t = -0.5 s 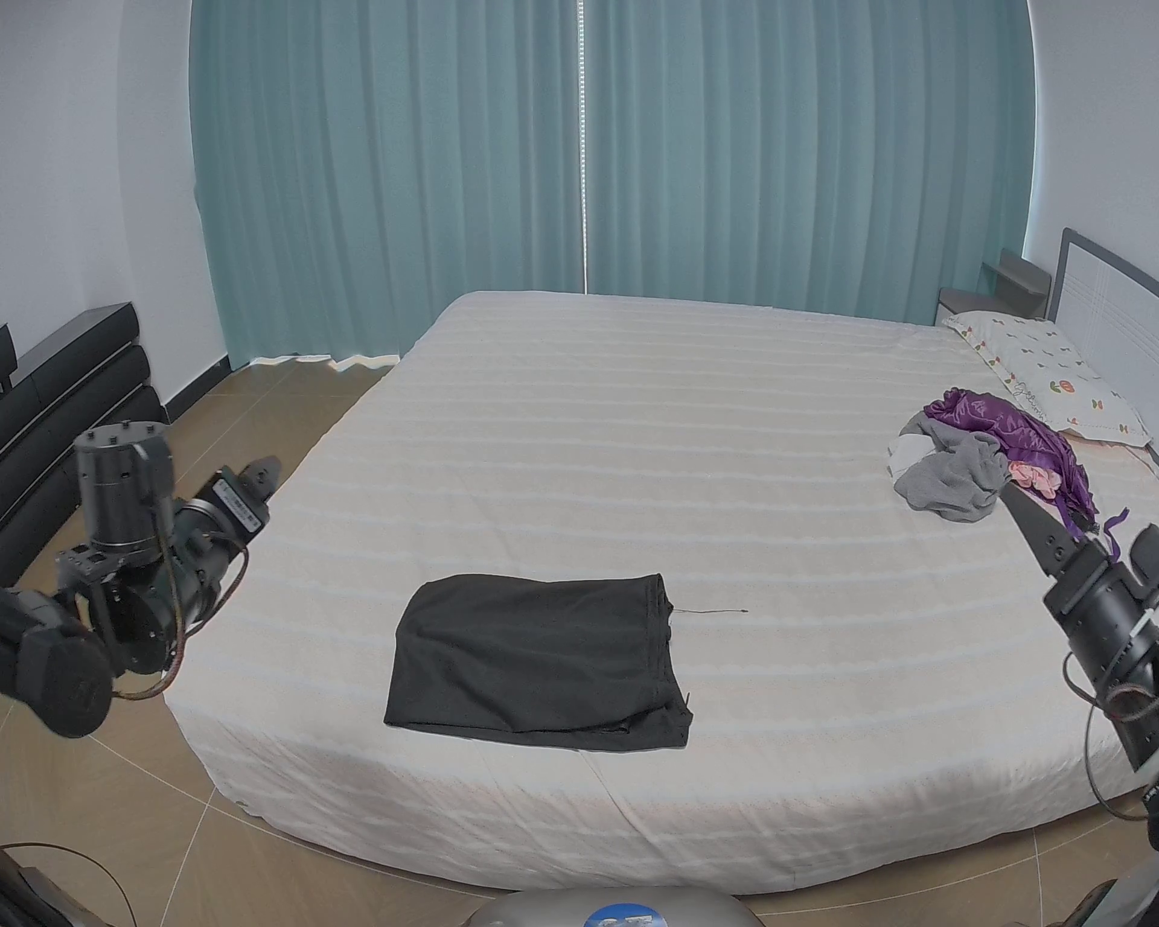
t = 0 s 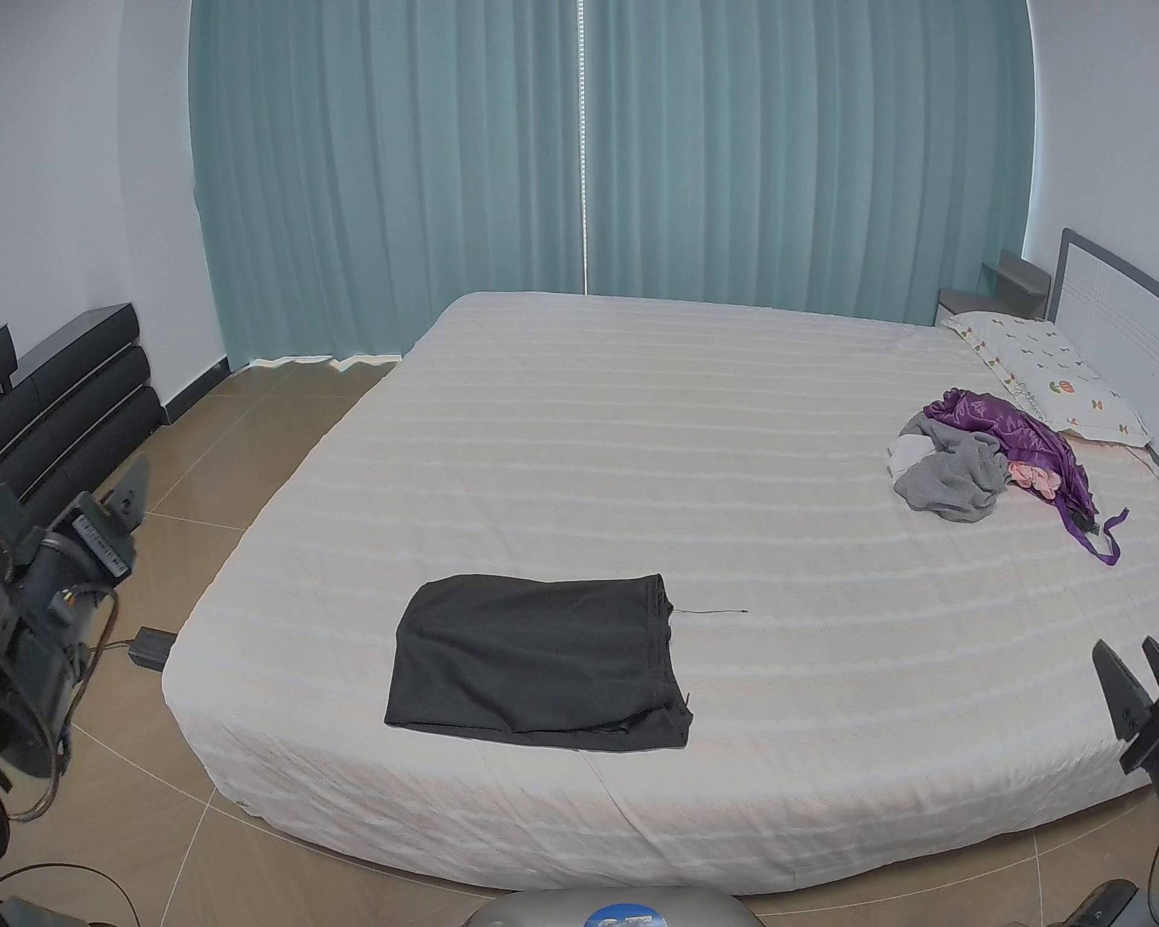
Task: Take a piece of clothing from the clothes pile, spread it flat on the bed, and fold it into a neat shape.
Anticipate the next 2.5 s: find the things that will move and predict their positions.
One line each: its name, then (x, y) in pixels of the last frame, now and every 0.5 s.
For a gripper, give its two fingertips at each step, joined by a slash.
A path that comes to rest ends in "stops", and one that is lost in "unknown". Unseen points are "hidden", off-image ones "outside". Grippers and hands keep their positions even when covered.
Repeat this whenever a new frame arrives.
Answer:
robot's left gripper: (66, 530)/(136, 462) outside outside outside (31, 755)/(111, 794) (30, 758)/(105, 789)
robot's right gripper: (1097, 645)/(1144, 643) (1151, 724)/outside outside (1104, 764)/outside (1106, 761)/outside (1096, 771)/(1155, 735)

